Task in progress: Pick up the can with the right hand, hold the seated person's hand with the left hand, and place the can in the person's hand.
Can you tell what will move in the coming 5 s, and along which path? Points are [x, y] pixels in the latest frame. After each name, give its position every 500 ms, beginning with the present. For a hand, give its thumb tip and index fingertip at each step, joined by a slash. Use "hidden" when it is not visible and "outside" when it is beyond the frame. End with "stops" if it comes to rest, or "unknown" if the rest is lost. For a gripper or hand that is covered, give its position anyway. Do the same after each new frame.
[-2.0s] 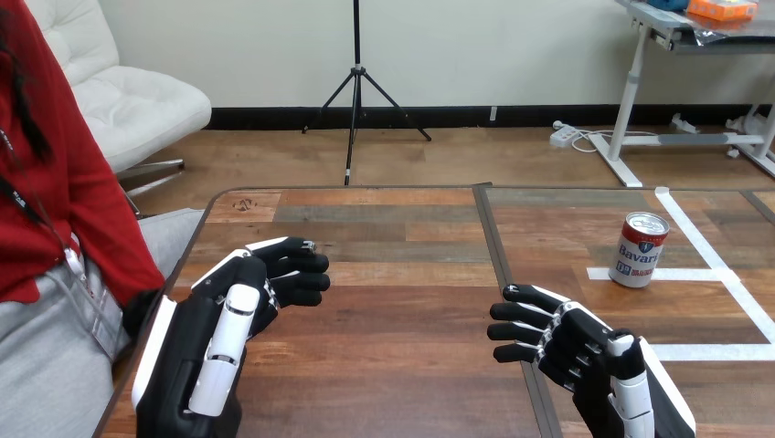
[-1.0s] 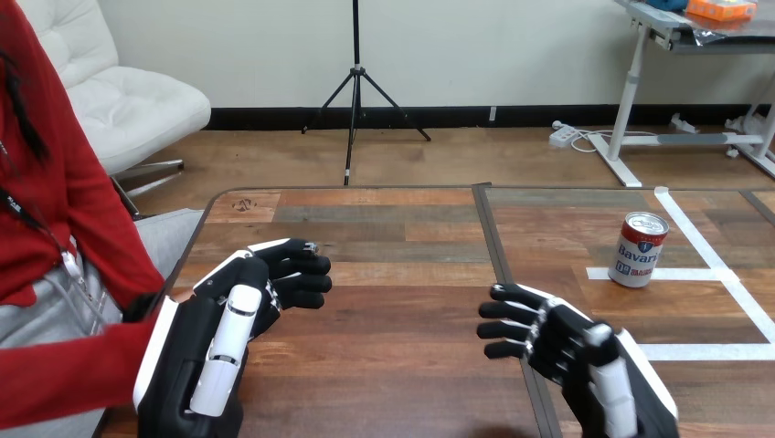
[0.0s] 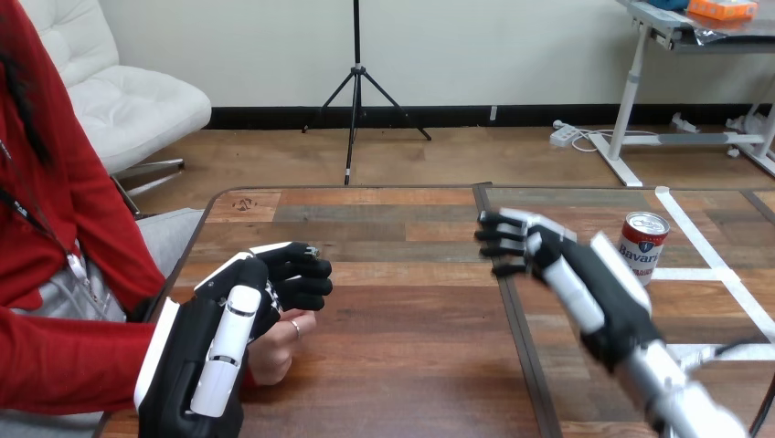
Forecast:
left robot hand: [254, 264]/[318, 252] [254, 264]/[317, 254] [252, 264]/[317, 255] [252, 265]/[320, 259] [253, 266]/[322, 263] [263, 260]/[326, 258] [272, 254]/[329, 252] [274, 251]/[328, 251] [271, 251]/[323, 252] stops
right robot hand: [533, 236]/[478, 219] [523, 192]/[505, 173] [530, 162]/[536, 138] [535, 160]/[562, 132] [540, 157]/[587, 126] [549, 165]/[608, 124] [558, 172]/[629, 123] [563, 187]/[637, 139] [566, 206]/[637, 167] [568, 222]/[636, 192] [566, 226]/[631, 201]

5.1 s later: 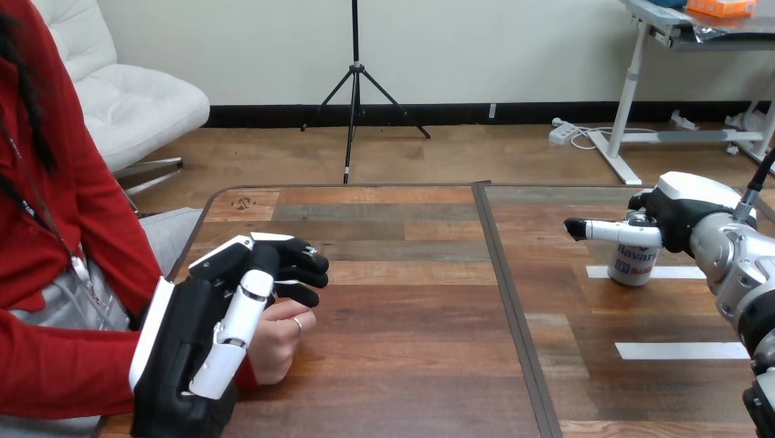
red and white Bavaria can: [638, 250] [633, 252] [627, 257] [623, 268] [622, 277] stops
right robot hand: [566, 226]/[630, 203] [566, 220]/[626, 211] [565, 212]/[625, 209] [563, 205]/[624, 205] [562, 201]/[623, 201] [561, 194]/[620, 195] [560, 188]/[618, 189] [559, 184]/[614, 185] [559, 186]/[611, 185] [557, 197]/[608, 192] [557, 214]/[608, 205]

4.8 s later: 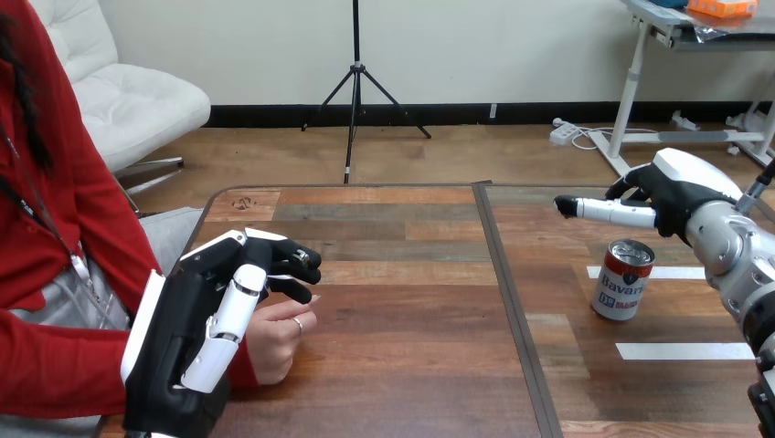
right robot hand: [556, 203]/[607, 196] [558, 231]/[609, 219] [561, 254]/[612, 236] [563, 269]/[616, 243] [566, 276]/[618, 243] [570, 271]/[620, 243] [579, 273]/[624, 244] [589, 280]/[630, 244] [595, 287]/[634, 244] [599, 292]/[635, 244] [598, 288]/[629, 242]

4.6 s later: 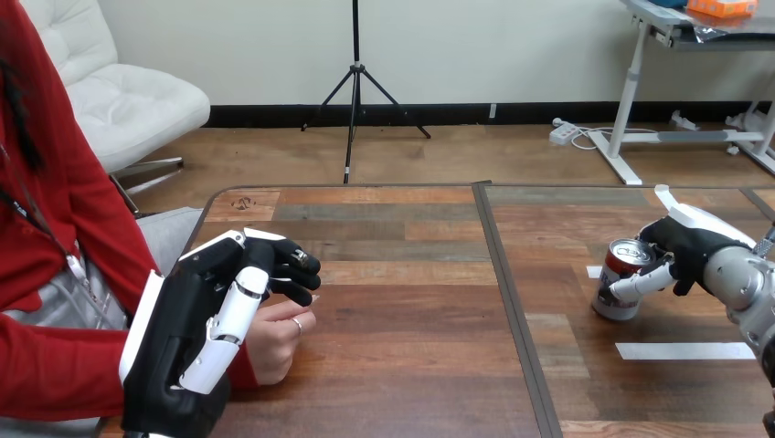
left robot hand: [262, 244]/[308, 256] [262, 245]/[308, 256] [263, 246]/[308, 256] [272, 250]/[305, 256] [275, 253]/[304, 256] [292, 264]/[313, 268] [318, 303]/[314, 271] [327, 340]/[298, 234] [310, 336]/[288, 214] [298, 337]/[283, 219] [292, 348]/[278, 238]
right robot hand: [599, 293]/[636, 244] [598, 287]/[628, 242] [597, 282]/[620, 240] [598, 277]/[621, 235] [598, 277]/[621, 235] [596, 277]/[619, 234] [592, 279]/[614, 234] [595, 279]/[615, 233] [601, 273]/[619, 228] stops
person's hand: [318, 296]/[315, 318] [318, 296]/[315, 318] [318, 296]/[315, 318] [318, 296]/[315, 318] [318, 296]/[315, 318] [317, 296]/[314, 318] [317, 295]/[314, 317] [321, 293]/[318, 318] [319, 295]/[316, 319] [326, 301]/[320, 322] [337, 309]/[327, 324]

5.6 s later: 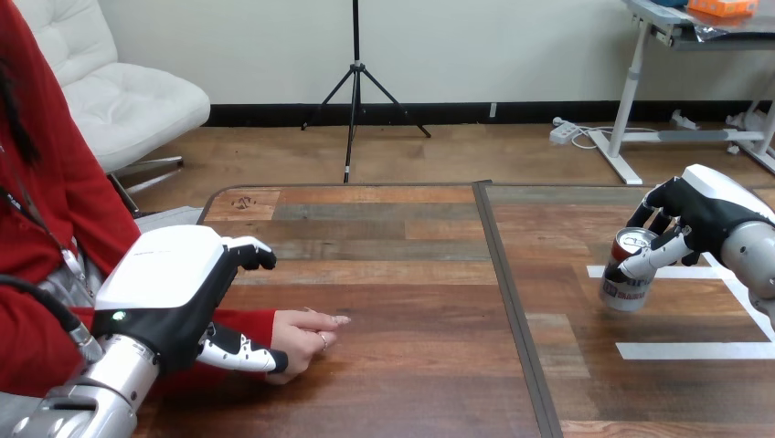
left robot hand: [286, 363]/[271, 264] [277, 374]/[264, 275] [268, 394]/[264, 290] [266, 410]/[270, 306] [266, 405]/[275, 302] [265, 400]/[279, 298] [263, 392]/[275, 298] [258, 384]/[261, 303] [255, 383]/[255, 305] stops
person's hand: [350, 319]/[337, 324] [352, 322]/[339, 328] [354, 322]/[340, 328] [356, 325]/[343, 330] [361, 332]/[347, 336] [366, 339]/[351, 342] [373, 339]/[357, 343] [379, 333]/[363, 337] [378, 328]/[364, 332] [372, 319]/[362, 325] [367, 312]/[357, 319]

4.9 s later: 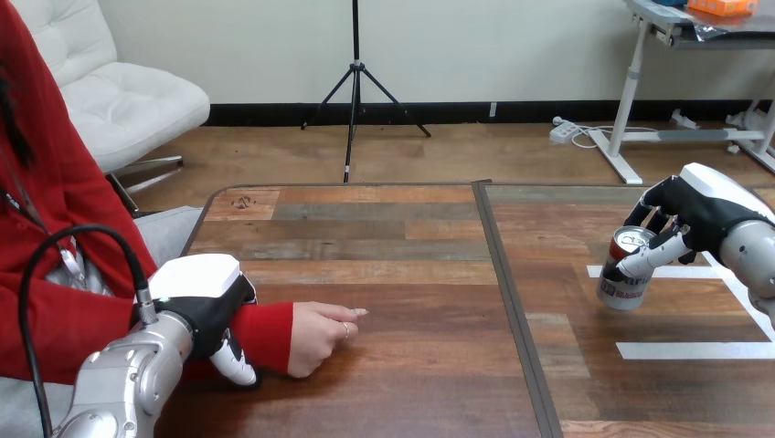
red and white Bavaria can: [627, 267] [627, 267] [627, 267] [624, 266] [614, 268] [597, 269] [579, 266] [561, 260] [545, 258] [536, 258] [530, 259]
left robot hand: [254, 384]/[253, 309] [260, 383]/[255, 309] [266, 384]/[255, 309] [269, 377]/[251, 302] [282, 354]/[256, 284] [298, 335]/[267, 265] [305, 327]/[274, 256] [309, 324]/[275, 255] stops
right robot hand: [603, 273]/[622, 227] [603, 273]/[622, 227] [603, 273]/[622, 227] [601, 272]/[621, 226] [591, 274]/[610, 227] [574, 274]/[592, 228] [558, 271]/[574, 225] [540, 266]/[556, 219] [526, 264]/[539, 217] [517, 265]/[530, 217] [512, 265]/[524, 218]
person's hand: [367, 312]/[357, 319] [367, 311]/[357, 319] [367, 309]/[358, 318] [365, 296]/[358, 308] [371, 267]/[367, 283] [386, 250]/[392, 266] [390, 242]/[411, 260] [392, 238]/[417, 259] [395, 240]/[424, 264] stops

